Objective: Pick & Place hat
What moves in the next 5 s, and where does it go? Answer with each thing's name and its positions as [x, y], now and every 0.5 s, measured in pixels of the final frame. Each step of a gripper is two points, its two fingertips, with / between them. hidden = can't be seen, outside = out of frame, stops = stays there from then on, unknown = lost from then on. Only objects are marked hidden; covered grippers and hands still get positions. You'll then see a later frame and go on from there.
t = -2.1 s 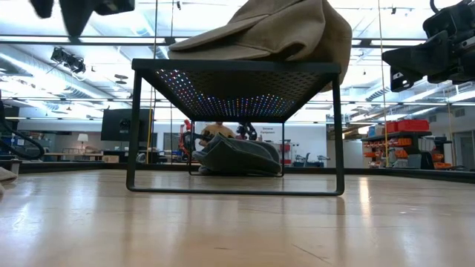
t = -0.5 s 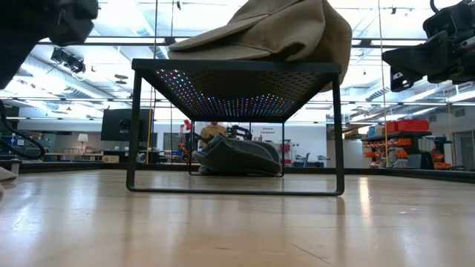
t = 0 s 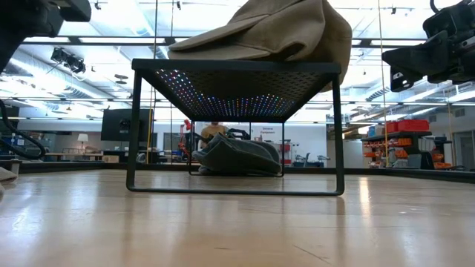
tan baseball cap: [4, 178] [4, 178] [4, 178] [5, 177] [6, 177] [6, 177] [6, 177] [6, 177] [6, 177] [6, 165] [7, 147]

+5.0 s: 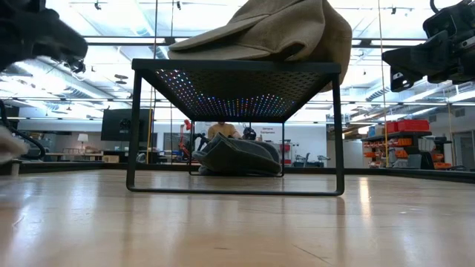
tan baseball cap: [7, 145] [15, 111] [23, 104] [27, 112] [33, 115] [38, 127] [45, 135] [47, 136] [48, 163] stops
robot's left gripper: outside outside outside outside outside outside outside [2, 86]/outside [19, 89]/outside [34, 92]/outside [29, 121]/outside

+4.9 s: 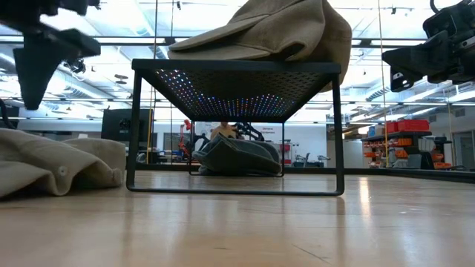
tan baseball cap: [48, 163] [47, 164] [45, 165] [44, 164] [43, 163] [47, 129] [46, 105] [60, 56] [90, 16] [136, 5] [170, 1]
robot's left gripper: [26, 110]/outside [26, 142]/outside [18, 146]/outside [18, 146]/[12, 146] [8, 142]/[8, 141] [12, 98]/[12, 98] [14, 72]/[13, 72] [23, 23]/[23, 23] outside outside outside

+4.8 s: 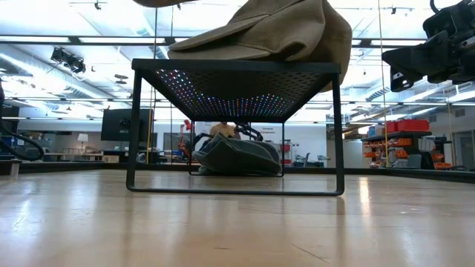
tan baseball cap: [160, 1] [185, 1] [205, 2] [222, 3] [229, 5] [235, 8] [238, 9] [243, 11] [244, 11] [247, 12] [248, 12]
robot's left gripper: outside outside outside outside outside outside outside outside outside [246, 1]/outside outside

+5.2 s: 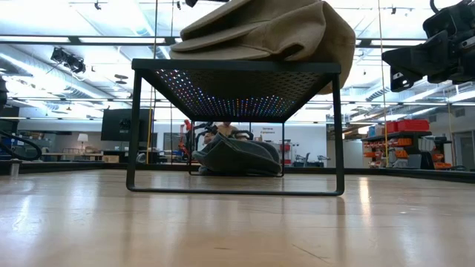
robot's left gripper: outside [215, 5]/outside [193, 14]/[192, 3] [173, 20]/[170, 9] [167, 29]/[163, 19] [165, 26]/[161, 15] [165, 26]/[161, 15] [164, 22]/[159, 10] [161, 16]/[155, 2] stops

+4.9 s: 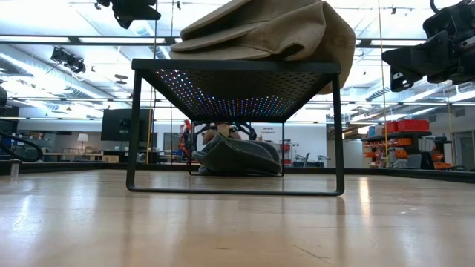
robot's left gripper: [160, 16]/[154, 2] [159, 16]/[154, 2] [153, 1]/outside [139, 9]/[138, 9] [124, 22]/[124, 22] [110, 27]/[110, 27] [110, 14]/[110, 14] outside outside [200, 4]/[200, 4] [198, 53]/[198, 53]

